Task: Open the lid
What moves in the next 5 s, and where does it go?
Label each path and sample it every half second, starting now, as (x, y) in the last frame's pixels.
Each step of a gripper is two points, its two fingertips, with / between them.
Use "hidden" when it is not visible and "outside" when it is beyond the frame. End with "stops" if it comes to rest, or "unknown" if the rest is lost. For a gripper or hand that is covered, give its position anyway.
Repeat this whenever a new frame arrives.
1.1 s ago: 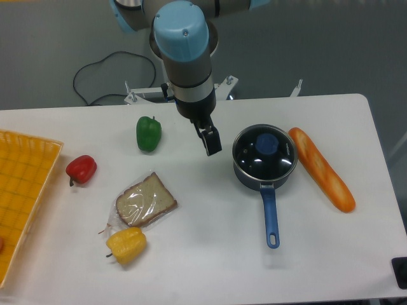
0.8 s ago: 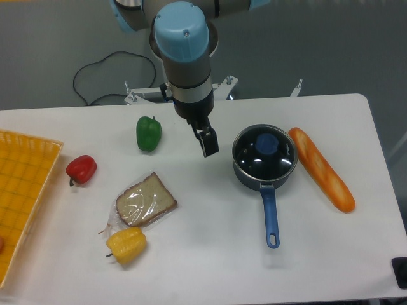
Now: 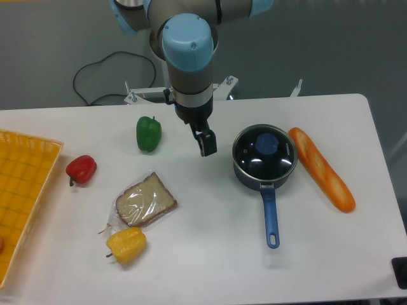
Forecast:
gripper: (206, 153)/(190, 124) (220, 154)/(202, 125) (239, 165)/(220, 136) (257, 162)/(249, 130) (259, 165)/(253, 133) (273, 166)/(267, 135) (278, 166)/(274, 134) (273, 163)/(270, 133) (269, 159)/(267, 129) stops

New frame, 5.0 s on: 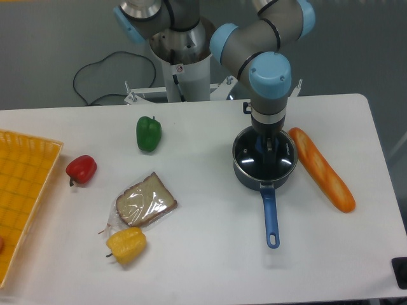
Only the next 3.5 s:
glass pot lid with blue knob: (265, 152) (265, 153) (266, 154) (266, 153) (259, 151) (233, 162) (208, 171) (195, 175)
gripper: (269, 158)/(266, 129) (270, 157)/(268, 135) (269, 152)/(268, 141) (271, 151)/(270, 139) (264, 149)/(261, 136) (237, 160)/(233, 148) (209, 168)/(205, 156) (198, 172)/(194, 159)

